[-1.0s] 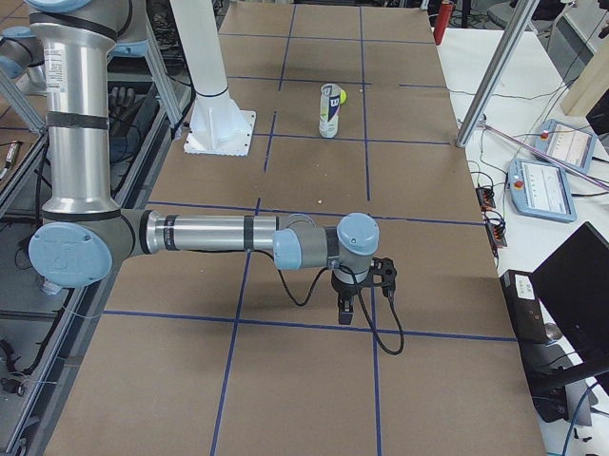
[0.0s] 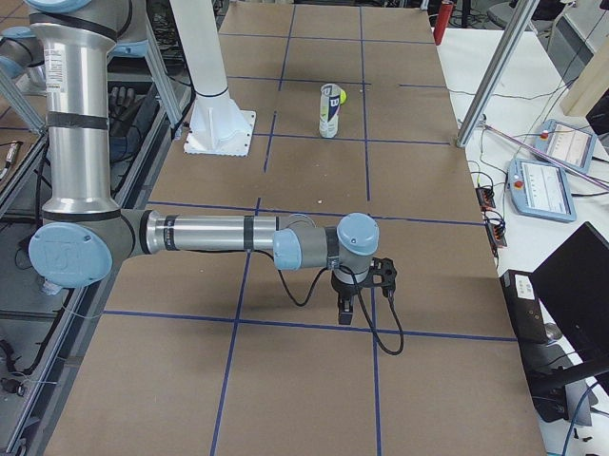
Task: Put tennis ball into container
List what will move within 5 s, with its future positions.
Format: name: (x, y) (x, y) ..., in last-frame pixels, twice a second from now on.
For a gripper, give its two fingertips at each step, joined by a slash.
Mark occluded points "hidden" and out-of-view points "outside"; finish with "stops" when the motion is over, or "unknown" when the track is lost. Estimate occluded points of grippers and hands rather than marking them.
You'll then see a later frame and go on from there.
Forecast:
yellow tennis ball: (339, 96) (339, 96) (339, 96) (339, 96) (339, 96) (339, 96) (339, 96) (338, 89) (338, 81) (336, 60) (334, 43)
left gripper: outside outside (349, 60)/(348, 53) (346, 83)/(345, 75) (344, 93)/(343, 85) (343, 98)/(342, 91) (343, 100)/(342, 93) (342, 93)/(341, 86) (342, 85)/(341, 78) (341, 64)/(338, 57) (340, 46)/(335, 40)

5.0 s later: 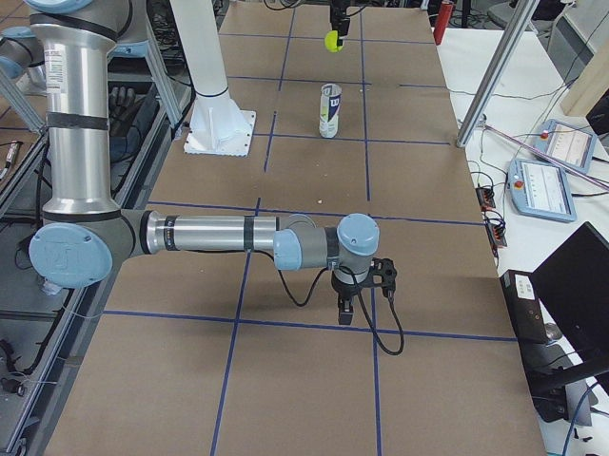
yellow tennis ball: (334, 41) (336, 59) (336, 75) (334, 85) (331, 95) stops
left gripper: (340, 45)/(335, 38) (342, 63)/(337, 56) (343, 76)/(337, 68) (342, 77)/(334, 68) (340, 78)/(331, 68) (347, 69)/(340, 58) (360, 52)/(356, 42) (370, 36)/(369, 27) outside outside outside

